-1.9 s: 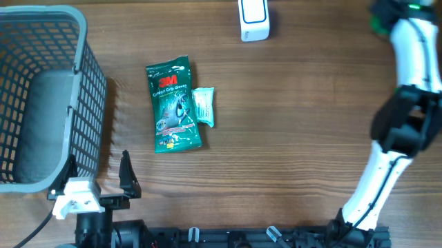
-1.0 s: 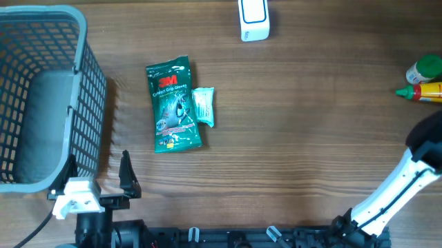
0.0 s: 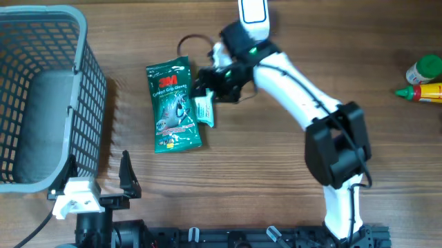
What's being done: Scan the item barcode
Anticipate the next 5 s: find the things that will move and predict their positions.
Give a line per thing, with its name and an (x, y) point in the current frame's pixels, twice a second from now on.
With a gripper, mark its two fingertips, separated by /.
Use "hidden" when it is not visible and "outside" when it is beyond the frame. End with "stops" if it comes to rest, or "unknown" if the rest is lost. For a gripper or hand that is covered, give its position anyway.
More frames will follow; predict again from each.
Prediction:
green 3M gloves package: (173, 104) (172, 104) (168, 106) (167, 106) (167, 106) (156, 112) (173, 104) (236, 128) (241, 136) (233, 143) (244, 127)
small light teal packet: (204, 107) (202, 107) (199, 107) (198, 107) (198, 107) (191, 120) (206, 124) stops
robot's right gripper: (191, 95)/(211, 99) (175, 100)/(199, 101) (174, 99)/(196, 102) (172, 85)/(195, 89) (170, 79)/(191, 81) (164, 95)/(174, 94) (193, 85)/(193, 85) (254, 98)/(255, 98) (271, 113)/(271, 114) (251, 125)/(251, 126) (263, 110)/(263, 110)

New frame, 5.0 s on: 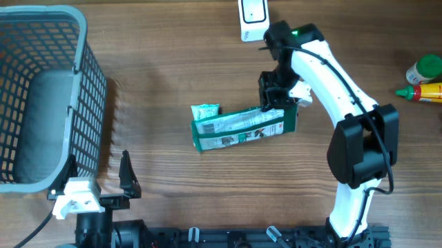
green 3M gloves package: (244, 127) (240, 135) (240, 135) (240, 135) (240, 135) (240, 135) (242, 131) (248, 116) (248, 116) (248, 115) (252, 114)
robot's right gripper: (263, 110)/(263, 110) (253, 94)/(265, 119) (260, 98)/(290, 111) (262, 120)/(299, 117) (241, 146)/(269, 131) (230, 174)/(251, 151) (233, 149)/(251, 132) (263, 137)/(263, 137) (238, 156)/(257, 132) (233, 146)/(249, 125) (242, 128)/(243, 127)

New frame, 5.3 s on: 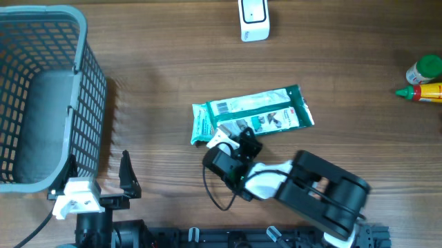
green 3M gloves package: (259, 114) (243, 130) (228, 146) (224, 139) (238, 97) (251, 55) (252, 44) (249, 39) (246, 35) (327, 38) (384, 43)
robot's right gripper: (249, 128)/(249, 128) (269, 100)/(270, 100) (240, 163)/(240, 162) (241, 161)/(241, 161) (269, 125)/(269, 125) (268, 73)/(268, 73) (233, 40)/(233, 40) (244, 25)/(244, 25) (252, 34)/(252, 34) (318, 33)/(318, 34) (404, 53)/(405, 54)

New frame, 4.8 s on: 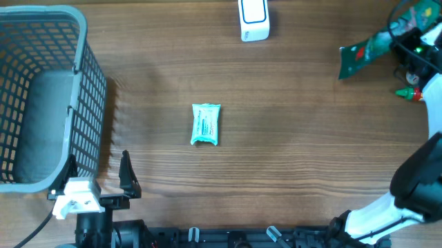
green 3M gloves package: (388, 40) (378, 47) (374, 50) stops
small light teal packet: (206, 124) (206, 124) (206, 124) (206, 124) (206, 124) hidden (223, 118) (225, 118) (229, 119) (232, 122) (234, 122)
robot's right gripper: (396, 39)/(397, 40) (406, 56)/(415, 65) (406, 35)/(423, 65) (259, 70)/(285, 85) (192, 118)/(218, 110) (208, 129)/(229, 118) (220, 124)/(237, 113) (221, 127)/(231, 120) (227, 124)/(228, 124) (220, 128)/(237, 118) (232, 125)/(240, 121)

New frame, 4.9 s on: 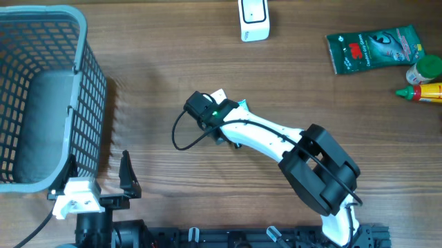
small light teal packet: (233, 122) (236, 122) (230, 123) (225, 124) (211, 134) (233, 180) (233, 180) (232, 181) (221, 172) (200, 139) (207, 156)
robot's right gripper: (231, 125)/(237, 122) (237, 126)/(245, 122) (228, 131)/(229, 131) (230, 124)/(230, 124) (218, 133)/(218, 132) (225, 156)/(219, 141) (213, 152)/(241, 169) (226, 161)/(244, 179) (225, 165)/(229, 169) (194, 130)/(196, 130) (203, 147)/(202, 146)

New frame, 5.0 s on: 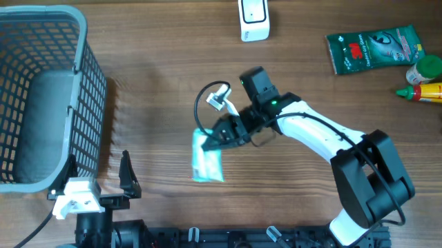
small light teal packet: (207, 156) (235, 172) (238, 174) (252, 147) (259, 117) (261, 82) (266, 36) (265, 15) (302, 18) (355, 56) (410, 101)
robot's right gripper: (203, 147)/(202, 146) (234, 164)/(232, 162) (236, 167)/(234, 165) (262, 151)/(262, 149) (261, 99)/(262, 103) (271, 81)/(270, 86) (280, 34)/(278, 39) (273, 15)/(272, 20) (305, 19)/(304, 24) (436, 94)/(433, 99) outside

